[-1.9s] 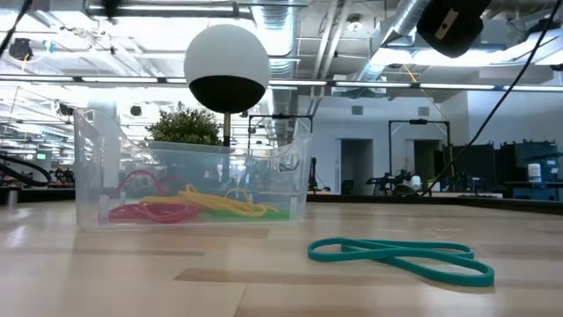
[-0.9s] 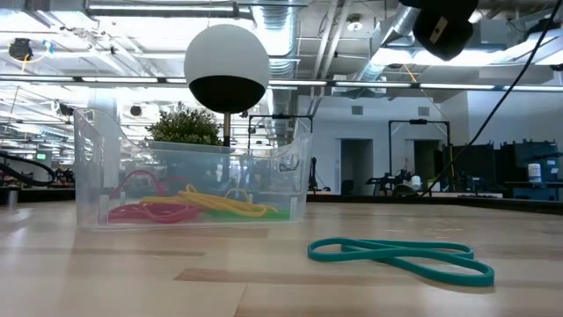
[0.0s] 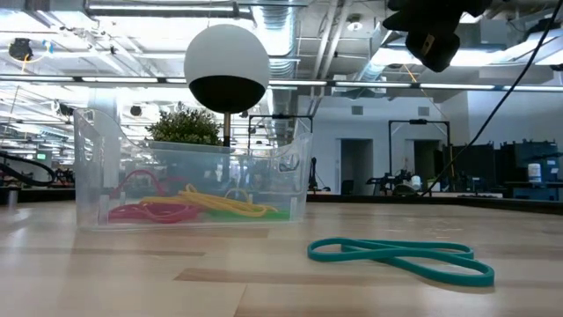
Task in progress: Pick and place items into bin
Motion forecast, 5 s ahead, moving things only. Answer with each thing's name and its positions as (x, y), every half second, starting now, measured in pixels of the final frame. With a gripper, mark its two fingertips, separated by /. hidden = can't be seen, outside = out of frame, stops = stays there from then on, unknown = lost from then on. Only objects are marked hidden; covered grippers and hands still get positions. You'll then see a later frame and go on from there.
teal rubber band: hidden hidden (178, 22) (224, 91) (259, 157) (257, 187) (253, 203) stops
robot's left gripper: outside outside outside (232, 36)/(232, 36) (242, 139)/(242, 139) (238, 150)/(235, 150) (211, 129)/(205, 130) (187, 26)/(182, 25) (181, 82)/(175, 80) (163, 126)/(158, 126) (163, 125)/(158, 126)
robot's right gripper: (389, 11)/(385, 25) (389, 10)/(385, 25) (389, 10)/(385, 25) (389, 10)/(385, 25) (389, 10)/(385, 25) (389, 10)/(385, 25) (377, 18)/(375, 32) (358, 57)/(358, 67) (354, 104)/(354, 115) outside outside

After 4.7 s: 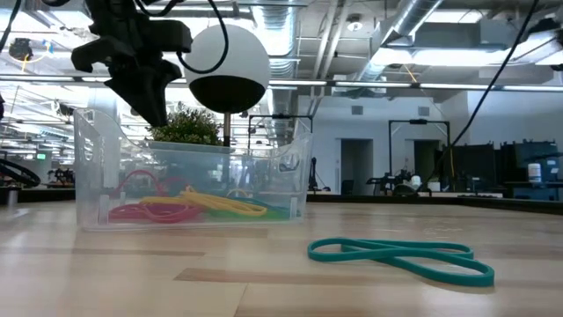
teal rubber band: hidden hidden hidden hidden hidden hidden hidden hidden (373, 92) (260, 92) (240, 125)
robot's left gripper: (164, 125)/(158, 126) (163, 125)/(158, 126) (164, 125)/(159, 125) (165, 125)/(160, 125) (166, 124)/(161, 125) (166, 124)/(161, 124) (166, 124)/(162, 124) (166, 124)/(162, 124) (171, 122)/(167, 122) stops
robot's right gripper: outside outside outside outside outside outside outside outside (394, 67)/(394, 67) (266, 53)/(266, 53) (238, 109)/(238, 109)

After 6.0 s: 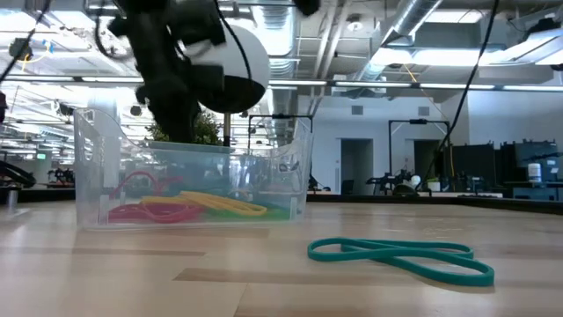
clear plastic bin: (192, 179) (197, 178) (201, 178) stops
teal rubber band: (402, 258) (402, 258) (402, 258) (402, 258) (402, 258) (402, 258) (402, 258) (402, 258) (402, 258) (402, 258) (400, 237)
teal rubber band: (253, 203) (262, 204) (268, 205) (268, 205) (268, 205) (263, 203) stops
teal rubber band: (198, 190) (200, 190) (205, 177) (221, 108) (216, 104) (221, 159) (216, 191) stops
robot's left gripper: (193, 154)/(192, 154) (208, 208)/(206, 210) (212, 208)/(212, 208) (240, 98)/(240, 98) (228, 71)/(228, 71) (222, 162)/(221, 162) (234, 124)/(232, 120) (248, 44)/(246, 39) outside outside outside
robot's right gripper: outside outside outside outside outside outside outside (413, 94)/(406, 107) (439, 201)/(423, 200) (418, 261)/(413, 247) (411, 253)/(411, 252)

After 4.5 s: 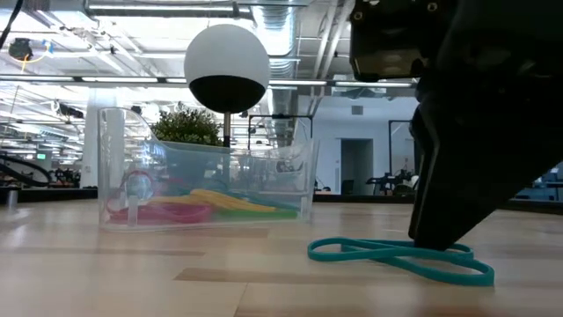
teal rubber band: (402, 258) (400, 237) (369, 183) (277, 118) (258, 147) (259, 171) (261, 187) (262, 196) stops
robot's left gripper: outside outside outside (104, 19)/(101, 17) (100, 31)/(97, 29) (100, 31)/(97, 28) (100, 30)/(98, 26) (100, 33)/(99, 29) (115, 41)/(117, 37) (119, 35)/(121, 31) (120, 35)/(121, 32)
robot's right gripper: (418, 261)/(413, 247) (411, 253)/(411, 252) (355, 122)/(355, 122) (277, 58)/(277, 58) (267, 90)/(267, 90) (270, 144)/(273, 142) (313, 112)/(314, 109) (335, 30)/(336, 30) (307, 74)/(308, 76) (305, 179)/(307, 178) (275, 188)/(278, 188)

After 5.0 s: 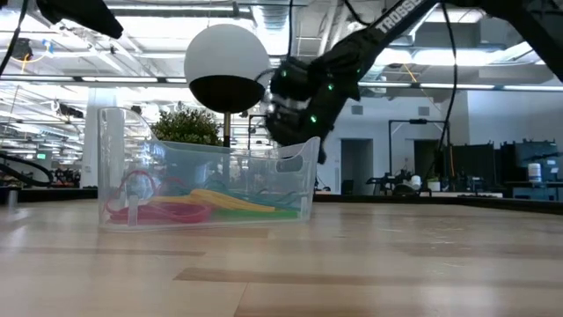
teal rubber band: hidden hidden hidden (283, 144) (273, 142) (260, 162) (251, 195) stops
robot's left gripper: (120, 35)/(121, 32) (121, 42)/(122, 41) (122, 45)/(123, 43) (121, 45)/(122, 44) (121, 45)/(122, 44) (121, 45)/(122, 44) (109, 56)/(108, 54) (104, 8)/(104, 1) outside outside outside
robot's right gripper: (275, 188)/(278, 188) (287, 202)/(291, 202) (284, 213)/(285, 213) (284, 119)/(284, 119) (262, 30)/(262, 30) (271, 120)/(272, 120) (265, 117)/(268, 119) (334, 1)/(331, 8) outside (401, 11)/(397, 20) (420, 20)/(416, 28)

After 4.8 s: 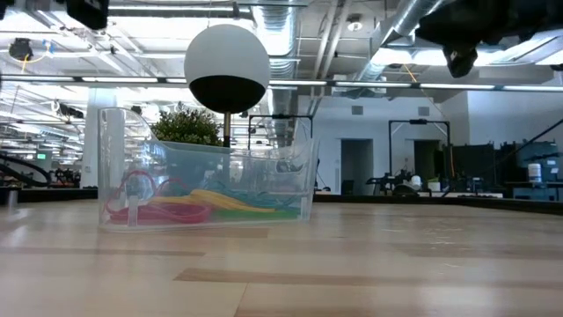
robot's left gripper: outside outside outside (109, 21)/(98, 11) (111, 40)/(100, 32) (110, 50)/(98, 45) stops
robot's right gripper: (418, 20)/(414, 29) (426, 42)/(421, 50) (443, 46)/(438, 54) (444, 57)/(440, 64) (439, 82)/(436, 88) (439, 91)/(435, 97) stops

